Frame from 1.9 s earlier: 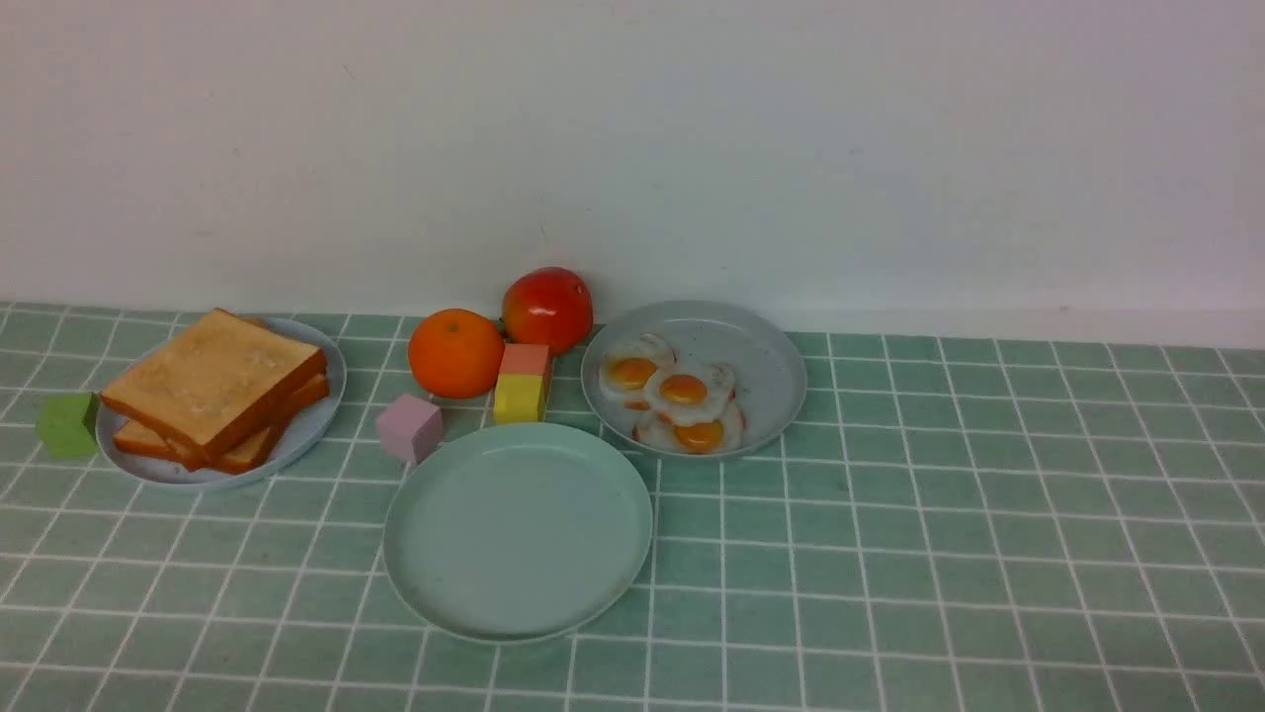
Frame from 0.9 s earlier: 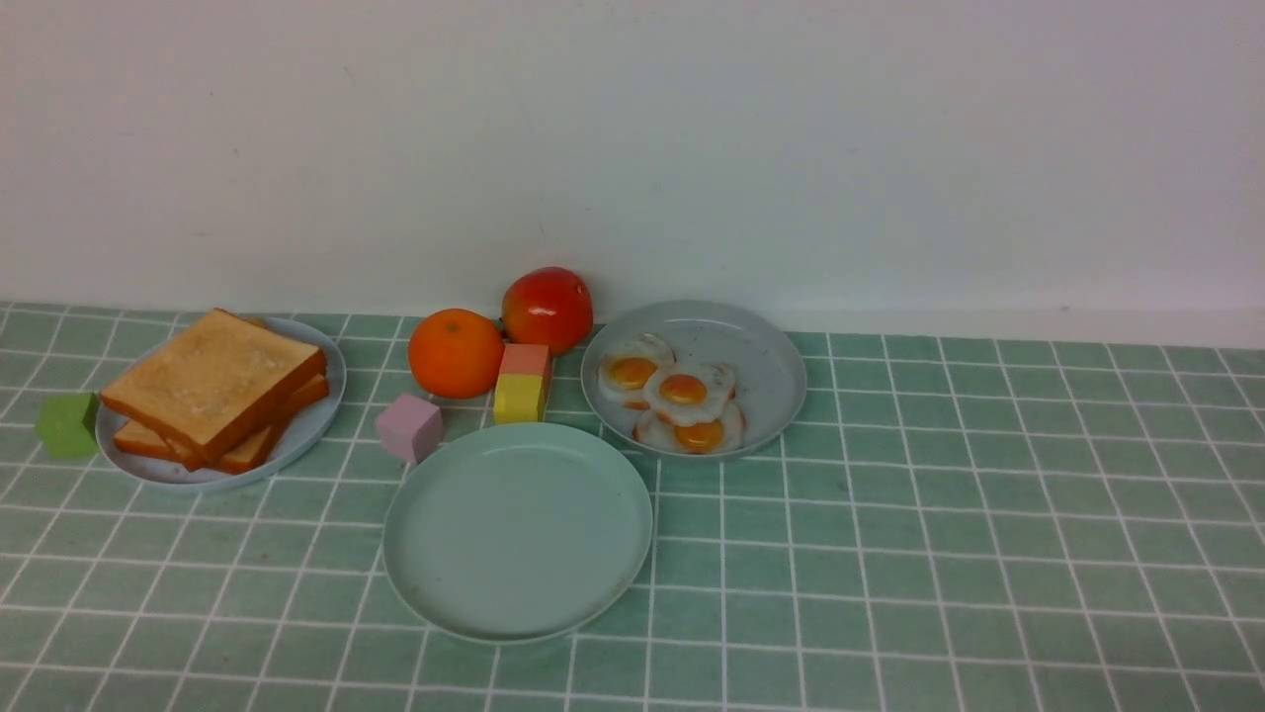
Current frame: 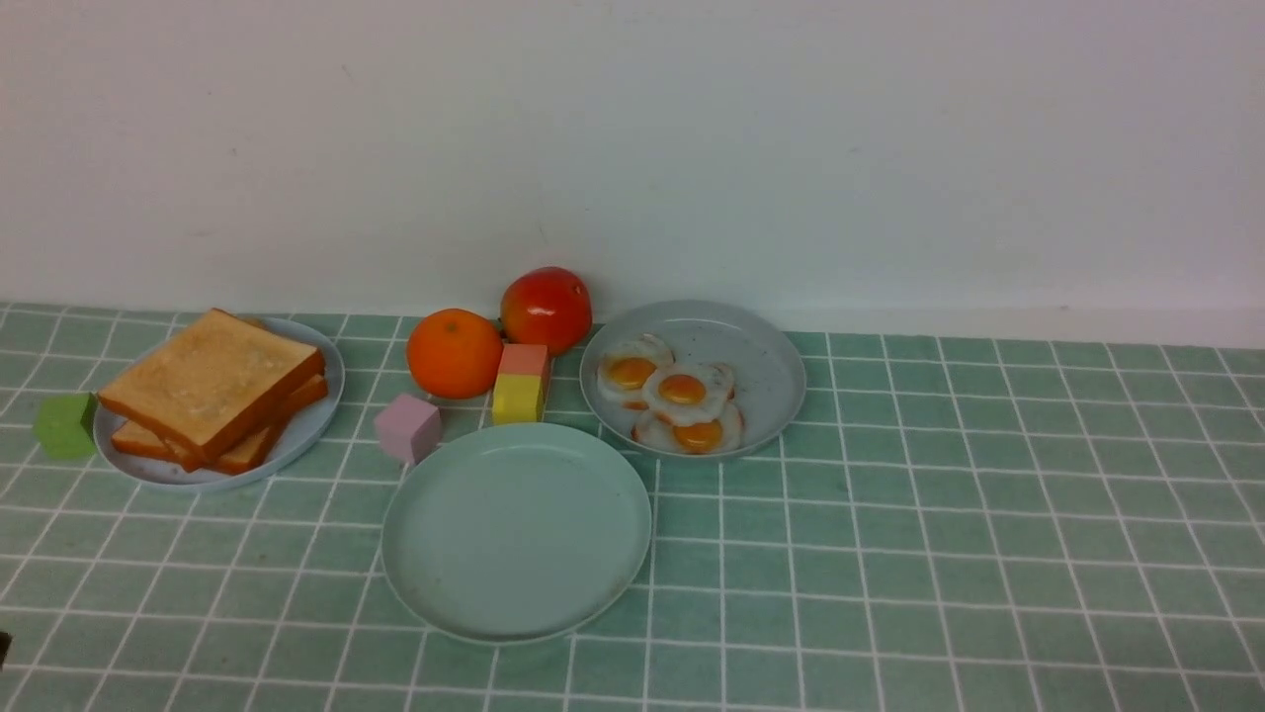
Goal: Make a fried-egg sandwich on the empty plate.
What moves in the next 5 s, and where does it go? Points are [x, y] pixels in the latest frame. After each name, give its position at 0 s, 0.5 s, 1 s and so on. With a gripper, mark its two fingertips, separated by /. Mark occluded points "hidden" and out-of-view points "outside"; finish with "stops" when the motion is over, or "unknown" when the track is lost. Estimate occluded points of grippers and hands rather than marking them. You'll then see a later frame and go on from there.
toast slice: [214, 380] [214, 380] [214, 380] [214, 380] [214, 380] [210, 381] [209, 383] [310, 425] [436, 477] [516, 511] [521, 526]
robot's left gripper: outside [154, 597]/[154, 597] [228, 528]/[228, 528] [241, 472]/[242, 472] [192, 395]/[227, 403] [209, 389]/[252, 411] [213, 404]/[250, 428] [231, 386]/[238, 392] [445, 507]/[452, 514] [524, 533]/[531, 543] [478, 433]/[552, 484]
robot's right gripper: outside outside outside outside [1258, 585]/outside [1258, 591]/outside [1255, 588]/outside [1252, 606]/outside [1257, 635]/outside [1259, 646]/outside [1160, 521]/[1194, 500]

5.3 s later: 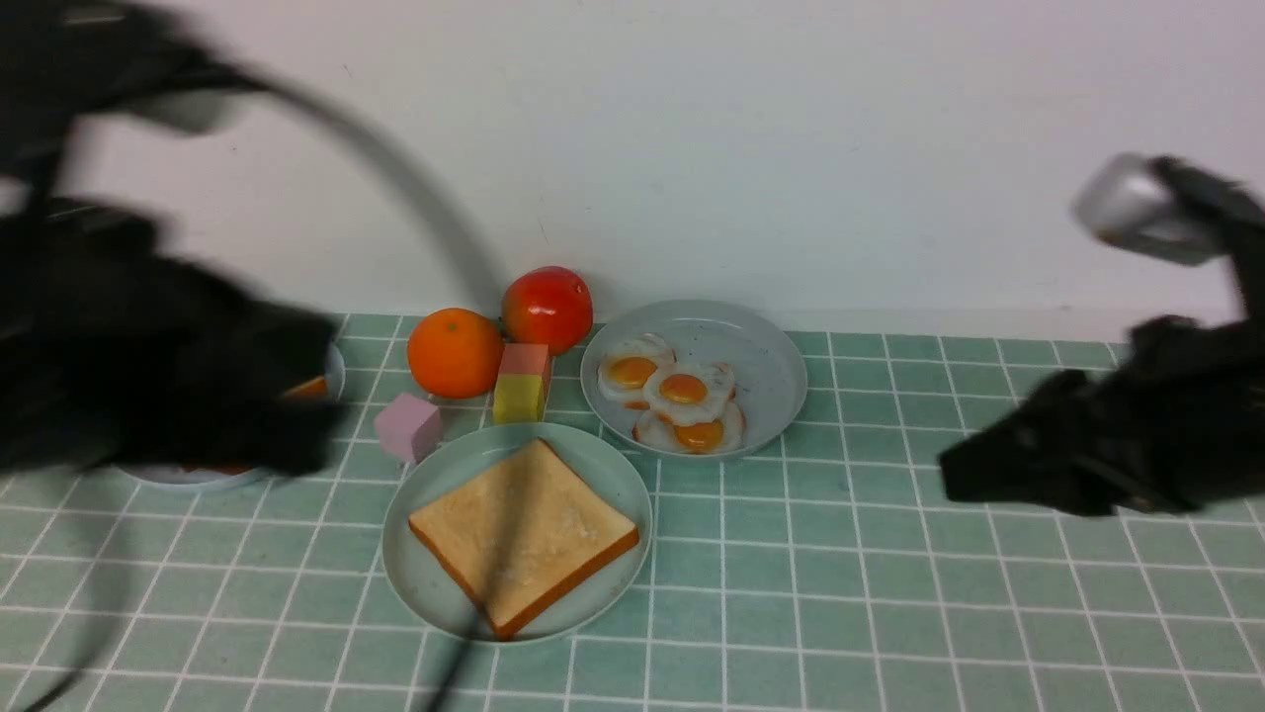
robot's left gripper: [318, 340]/[318, 340] outside outside [19, 556]/[19, 556] [20, 557]/[20, 557] [20, 557]/[20, 557] [22, 568]/[22, 568] [16, 564]/[17, 564] stops
robot's right gripper: [951, 474]/[986, 472] [775, 387]/[815, 394] [715, 368]/[758, 377] [704, 360]/[744, 373] [701, 365]/[734, 376] [705, 371]/[729, 379] [717, 377]/[720, 377] [724, 353]/[724, 353] [744, 374]/[747, 373] [713, 375]/[756, 375] [705, 386]/[739, 388]

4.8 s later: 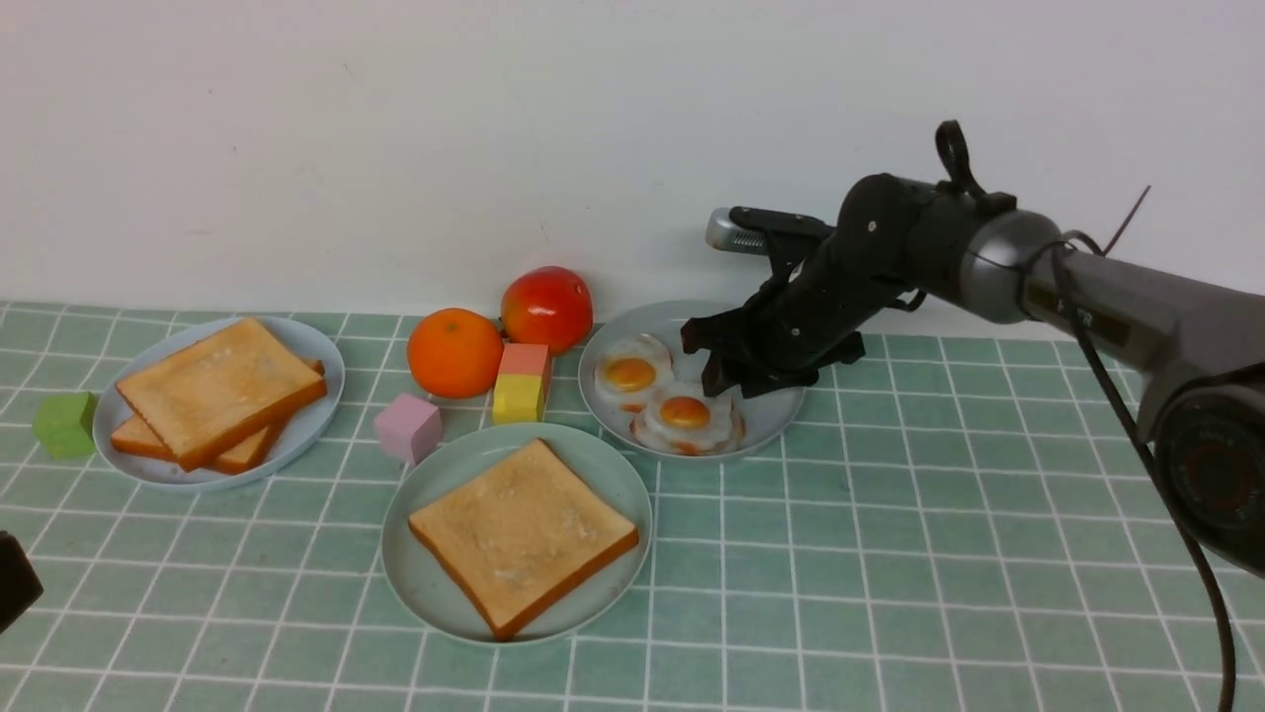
fried egg: [688, 411] [688, 411] [687, 412] [686, 413] [684, 413] [698, 366] [559, 461] [522, 504] [520, 528] stops
robot's left gripper: [11, 561]/[14, 562] [10, 561]/[13, 562] [9, 560]/[12, 561] [9, 560]/[12, 561] [9, 560]/[12, 561] [9, 571]/[13, 573] outside/[2, 581] outside/[1, 565] outside/[0, 564] [91, 633]/[99, 635] [332, 503]/[332, 503]
robot's right gripper: [706, 383]/[742, 384] [703, 385]/[737, 388] [702, 377]/[736, 380] [701, 392]/[730, 395] [717, 386]/[720, 386] [728, 324]/[731, 324] [595, 388]/[598, 387] [548, 446]/[551, 445] [538, 467]/[551, 464] [626, 363]/[659, 349] [1001, 218]/[1009, 214]

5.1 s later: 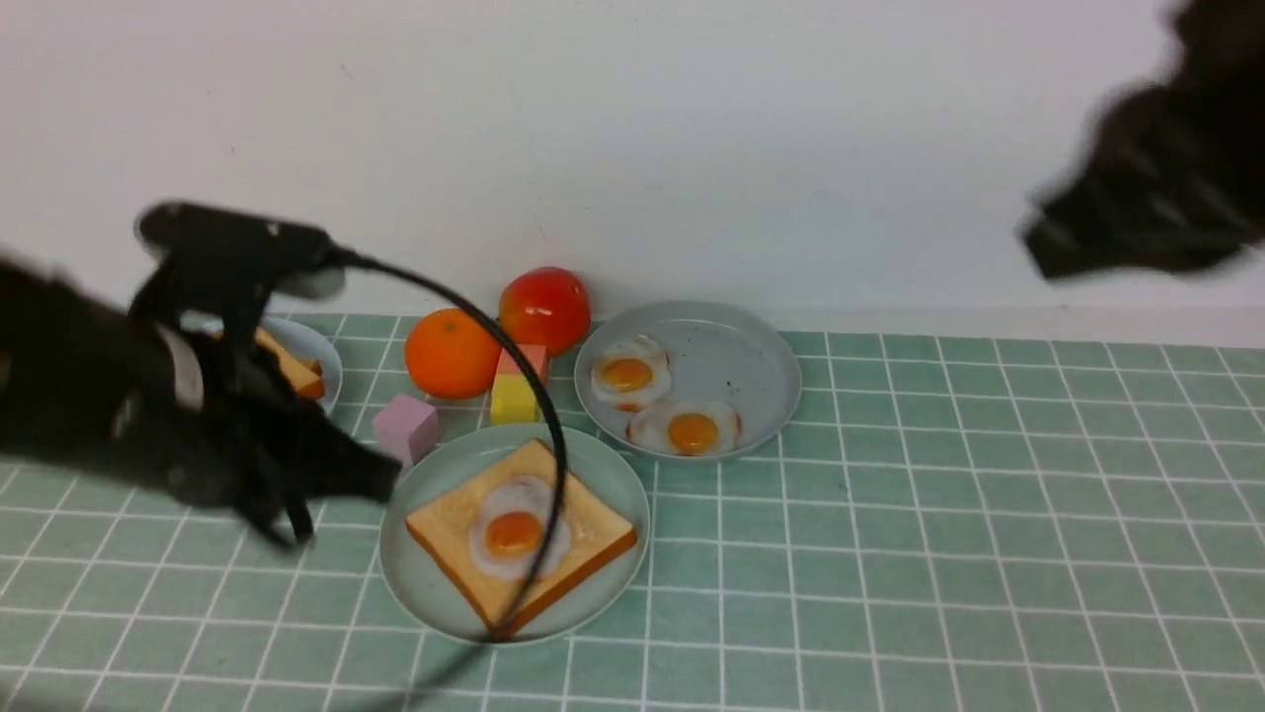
toast slice: [219, 392] [219, 392] [219, 392] [219, 392] [231, 379] [253, 356] [311, 365] [507, 513] [524, 530] stops
robot's left gripper: [323, 480]/[323, 480] [230, 400]/[234, 401] [189, 377]/[237, 413] [204, 381]/[244, 412] [211, 403]/[249, 435] [226, 416]/[237, 426] [341, 380]/[345, 383] [536, 541]/[539, 546] [527, 564]/[544, 591] [499, 465]/[517, 477] [207, 685]/[207, 685]
robot's right gripper: [1028, 241]/[1036, 237] outside outside outside outside outside outside outside outside outside outside

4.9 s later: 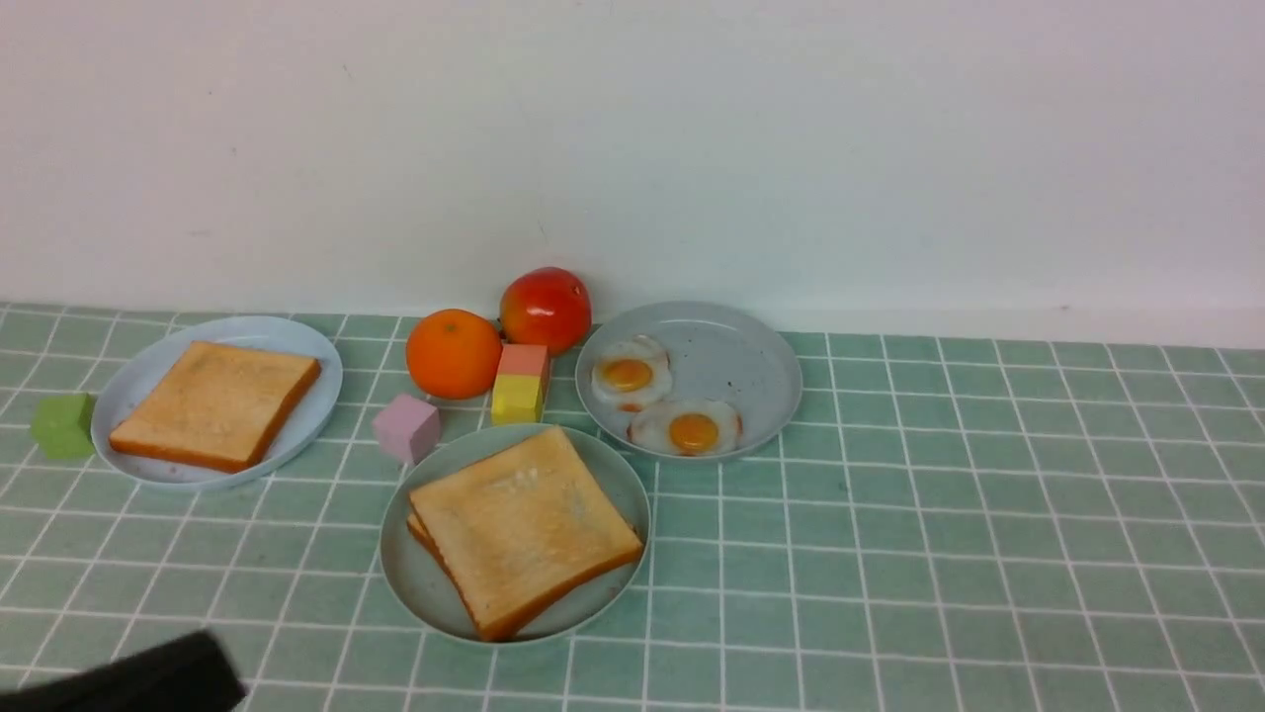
robot's left gripper: [247, 648]/[247, 648] outside outside outside outside outside outside [9, 661]/[9, 661] outside stops

